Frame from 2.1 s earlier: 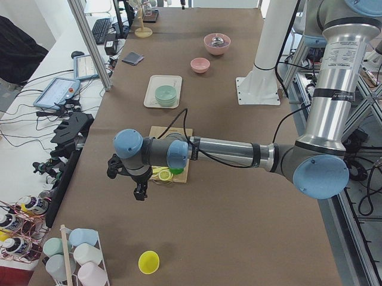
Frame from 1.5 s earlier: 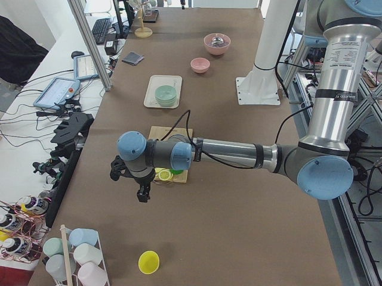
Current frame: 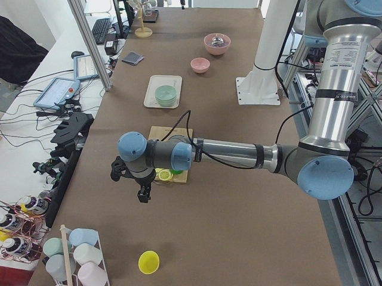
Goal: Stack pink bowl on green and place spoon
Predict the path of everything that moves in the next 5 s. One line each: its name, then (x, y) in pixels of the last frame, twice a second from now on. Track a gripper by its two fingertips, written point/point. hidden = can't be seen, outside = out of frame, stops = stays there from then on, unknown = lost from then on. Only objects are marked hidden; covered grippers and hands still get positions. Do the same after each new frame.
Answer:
small pink bowl: (200, 65) (200, 65) (200, 65) (200, 65) (200, 65) (200, 65) (200, 65) (200, 65) (198, 65) (195, 64) (191, 61)
robot's left gripper: (148, 198)/(153, 177) (148, 198)/(153, 177) (144, 187)/(150, 166) (140, 170)/(147, 150) (141, 172)/(145, 153) (139, 181)/(145, 162) (140, 170)/(143, 152) (141, 157)/(144, 140) (141, 154)/(143, 137) (141, 153)/(144, 136) (143, 149)/(145, 133)
robot's right gripper: (185, 12)/(185, 8) (185, 12)/(185, 8) (183, 11)/(183, 7) (173, 15)/(171, 12) (169, 31)/(168, 29) (175, 43)/(172, 41) (183, 54)/(180, 53) (190, 61)/(187, 60) (193, 65)/(191, 64) (193, 63)/(193, 63) (193, 60)/(193, 60)

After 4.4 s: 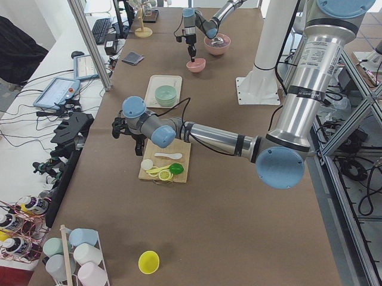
small pink bowl: (196, 65) (192, 61) (188, 58) (183, 55) (176, 54) (173, 53) (171, 53) (169, 53) (168, 53) (168, 53) (167, 60)
white spoon: (169, 155) (169, 155) (169, 155) (169, 155) (169, 155) (169, 155) (169, 155) (169, 155) (169, 155) (169, 149) (168, 142)
robot's left gripper: (141, 153)/(144, 136) (142, 151)/(144, 135) (147, 147)/(150, 132) (152, 152)/(154, 139) (156, 157)/(159, 144) (161, 158)/(163, 147) (163, 161)/(165, 152) (164, 160)/(165, 153) (165, 158)/(166, 155) (165, 153)/(166, 150) (164, 143)/(164, 140)
robot's right gripper: (193, 64)/(193, 63) (194, 61)/(194, 61) (189, 56)/(188, 56) (182, 53)/(182, 53) (176, 51)/(177, 51) (173, 51)/(173, 51) (171, 50)/(171, 50) (170, 50)/(170, 50) (170, 51)/(170, 51) (170, 50)/(170, 50) (170, 55)/(170, 55)

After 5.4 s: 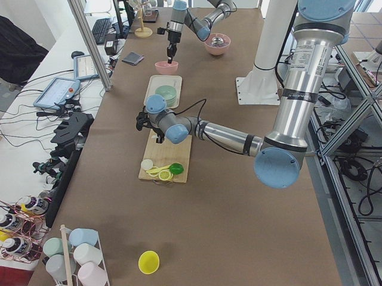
small pink bowl: (167, 67) (165, 76) (164, 83) (165, 84) (165, 86) (165, 86) (164, 87) (165, 88) stops
white spoon: (166, 138) (166, 138) (165, 138) (165, 138) (165, 138) (165, 139) (165, 139) (165, 139) (165, 139) (162, 131) (160, 118)
robot's left gripper: (162, 140)/(163, 137) (162, 140)/(162, 137) (162, 140)/(162, 138) (162, 141)/(162, 138) (162, 141)/(162, 139) (162, 142)/(162, 139) (162, 142)/(162, 139) (162, 142)/(162, 139) (161, 142)/(162, 139) (161, 139)/(161, 137) (155, 107)/(155, 104)
robot's right gripper: (169, 65)/(169, 65) (166, 75)/(166, 75) (167, 80)/(167, 79) (167, 81)/(167, 81) (167, 82)/(168, 82) (166, 84)/(166, 84) (166, 84)/(166, 84) (166, 84)/(167, 84) (167, 84)/(167, 83) (165, 82)/(169, 80) (164, 74)/(168, 72)

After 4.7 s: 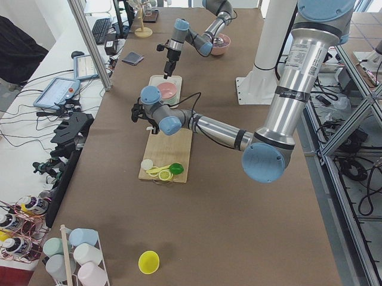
white spoon: (161, 129) (159, 112) (158, 96) (157, 85) (159, 88) (160, 91) stops
robot's left gripper: (158, 131)/(158, 129) (155, 97)/(155, 94) (154, 87)/(154, 85) (154, 88)/(154, 84) (156, 94)/(157, 80) (136, 114)/(140, 98) (126, 150)/(133, 134) (129, 184)/(136, 165) (143, 208)/(148, 188) (148, 213)/(152, 192) (151, 209)/(155, 187)
robot's right gripper: (165, 80)/(169, 78) (164, 71)/(168, 69) (164, 60)/(167, 59) (163, 57)/(167, 55) (161, 51)/(165, 50) (164, 45)/(168, 41) (175, 30)/(175, 24) (186, 13)/(186, 8) (189, 10)/(190, 6) stops

